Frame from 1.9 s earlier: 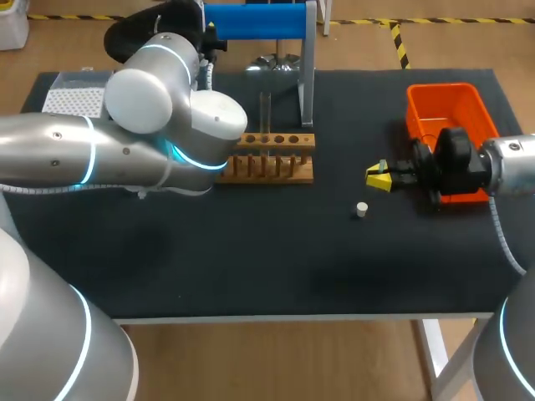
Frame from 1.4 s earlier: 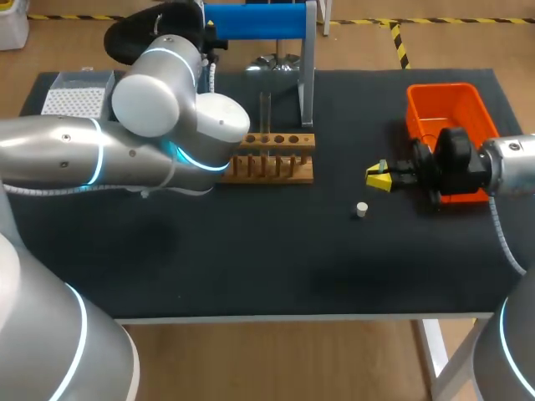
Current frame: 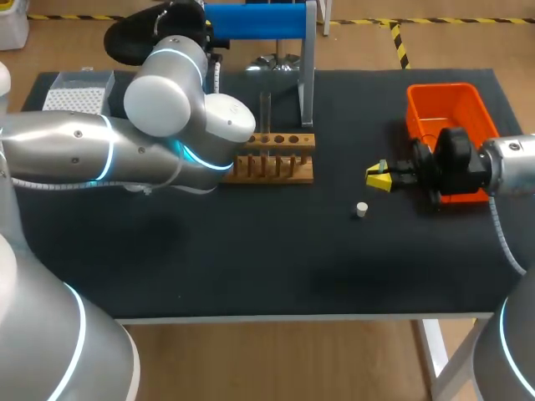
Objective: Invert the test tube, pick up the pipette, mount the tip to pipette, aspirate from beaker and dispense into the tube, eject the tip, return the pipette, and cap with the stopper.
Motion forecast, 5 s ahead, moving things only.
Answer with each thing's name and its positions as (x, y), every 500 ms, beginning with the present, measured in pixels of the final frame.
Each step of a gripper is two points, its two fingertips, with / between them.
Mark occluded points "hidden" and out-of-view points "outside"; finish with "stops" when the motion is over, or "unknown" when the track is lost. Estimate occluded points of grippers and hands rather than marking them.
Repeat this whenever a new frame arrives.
white and blue pipette: (206, 53) (209, 46) (214, 39) (218, 36) (211, 39) (220, 44) (243, 50) (266, 55) stops
robot's left gripper: (194, 22)/(204, 23) (194, 10)/(205, 11) (209, 0)/(220, 3) (222, 11)/(232, 15) (210, 21)/(219, 26) (221, 8)/(230, 15) (255, 15)/(262, 24) (277, 31)/(279, 41) (276, 32)/(279, 43) (278, 35)/(280, 46) (282, 36)/(283, 47)

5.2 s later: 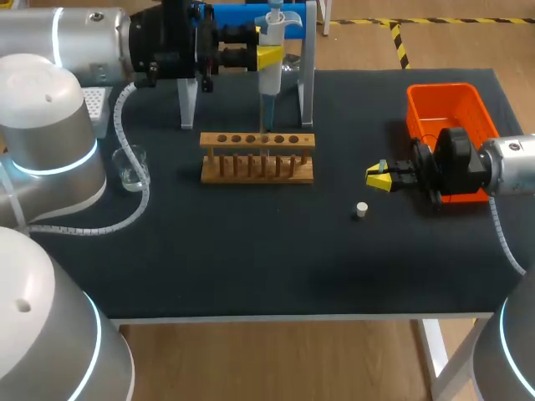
translucent blue pipette tip: (380, 173) (380, 173) (380, 173) (368, 170) (339, 164) (309, 157) (286, 152) (276, 149) (269, 147) stops
robot's right gripper: (364, 179)/(363, 176) (364, 179)/(363, 176) (364, 179)/(363, 176) (357, 179)/(357, 177) (318, 166)/(317, 163) (286, 158)/(285, 156) (270, 158)/(270, 155) (260, 156)/(260, 153) (254, 154)/(253, 151) stops

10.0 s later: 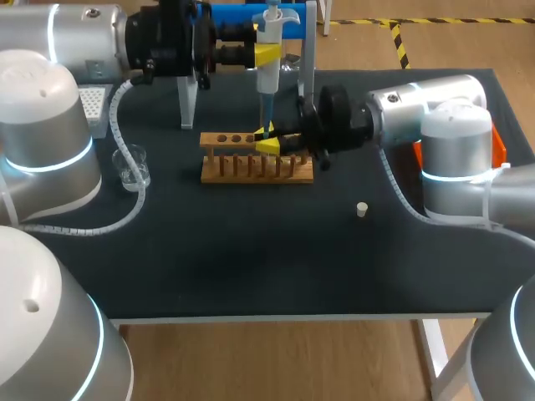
white and blue pipette: (268, 58) (268, 60) (268, 60) (268, 60) (255, 60) (211, 62) (154, 69) (107, 74) stops
translucent blue pipette tip: (267, 140) (266, 141) (266, 141) (266, 141) (253, 142) (215, 143) (168, 145) (131, 147) stops
robot's left gripper: (280, 35)/(281, 46) (280, 38)/(281, 49) (280, 38)/(281, 49) (280, 38)/(281, 49) (277, 39)/(278, 49) (207, 40)/(208, 51) (132, 50)/(133, 60) (109, 50)/(110, 59) stops
robot's right gripper: (252, 146)/(251, 142) (264, 172)/(252, 140) (281, 177)/(267, 141) (282, 178)/(269, 141) (282, 178)/(269, 141) (282, 178)/(269, 141) (282, 178)/(269, 141) (282, 178)/(269, 141) (282, 178)/(269, 141) (282, 178)/(269, 141) (283, 173)/(271, 138)

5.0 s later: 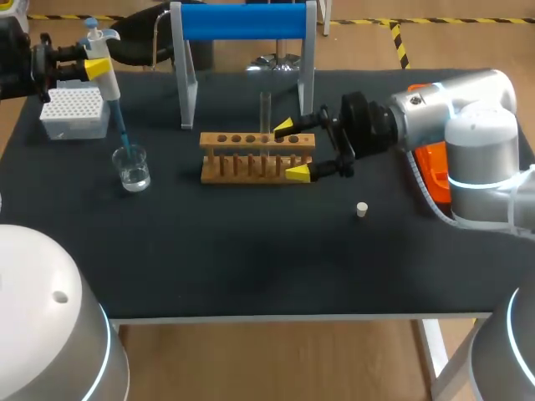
white and blue pipette: (104, 74) (104, 74) (104, 74) (104, 74) (104, 74) (104, 74) (104, 74) (104, 74) (104, 75) (105, 79) (107, 86)
robot's left gripper: (107, 51)/(108, 59) (107, 51)/(108, 59) (107, 50)/(108, 59) (107, 50)/(108, 59) (107, 50)/(108, 59) (108, 50)/(108, 59) (108, 51)/(108, 59) (108, 51)/(108, 59) (108, 51)/(108, 59) (108, 57)/(109, 66) (110, 64)/(111, 73)
robot's right gripper: (283, 173)/(271, 138) (242, 183)/(239, 145) (194, 193)/(198, 154) (164, 194)/(176, 156) (165, 192)/(183, 157) (167, 197)/(187, 163) (164, 202)/(186, 168) stops

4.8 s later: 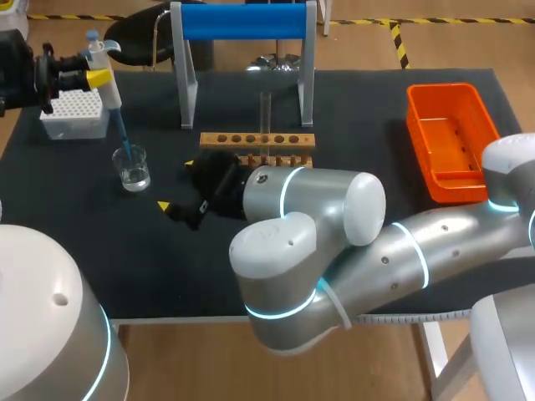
white and blue pipette: (106, 84) (108, 91) (109, 98) (110, 102) (109, 105) (110, 107) stops
translucent blue pipette tip: (130, 155) (131, 159) (132, 164) (133, 168) stops
robot's left gripper: (109, 61)/(109, 70) (111, 71)/(111, 80) (112, 77)/(113, 85) (113, 83)/(113, 91) (113, 86)/(113, 94) (114, 87)/(114, 95) stops

